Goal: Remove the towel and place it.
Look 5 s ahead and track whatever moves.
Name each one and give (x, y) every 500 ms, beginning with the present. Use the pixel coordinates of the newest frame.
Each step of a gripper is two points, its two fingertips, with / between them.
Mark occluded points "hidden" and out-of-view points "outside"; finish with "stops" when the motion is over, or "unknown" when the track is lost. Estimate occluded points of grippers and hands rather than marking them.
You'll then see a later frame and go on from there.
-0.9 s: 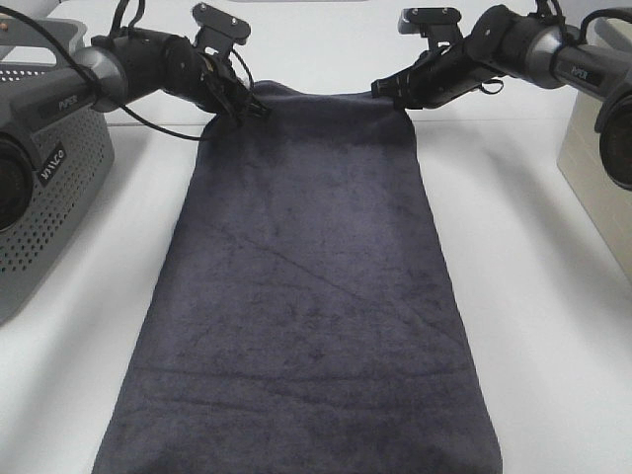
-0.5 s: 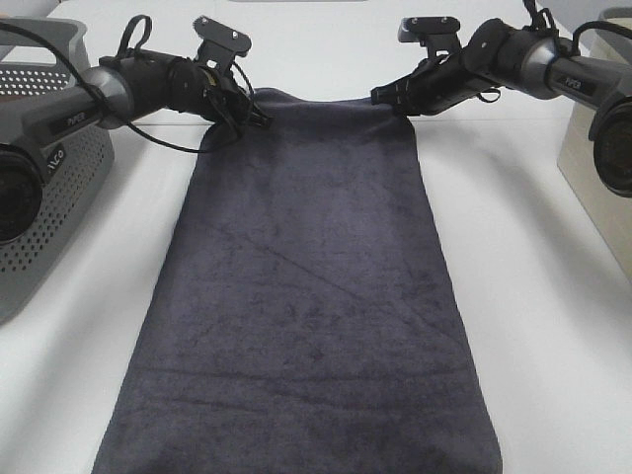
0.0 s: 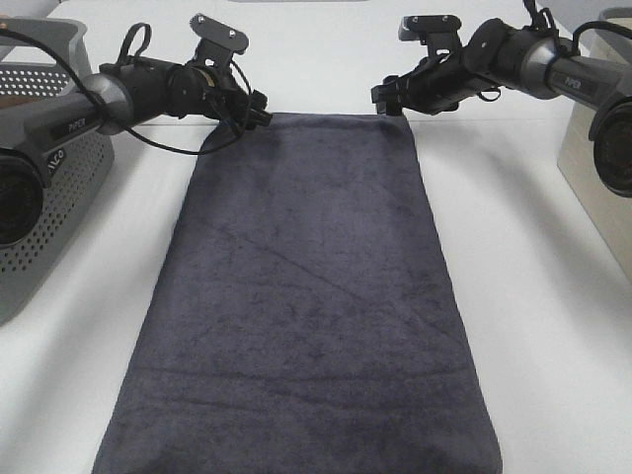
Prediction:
left gripper: (266, 99)/(270, 120) (249, 69)/(247, 88) (185, 26)/(114, 14) outside outside outside outside outside outside outside outside
right gripper: (373, 93)/(381, 112) (384, 58)/(388, 92) outside outside outside outside outside outside outside outside outside

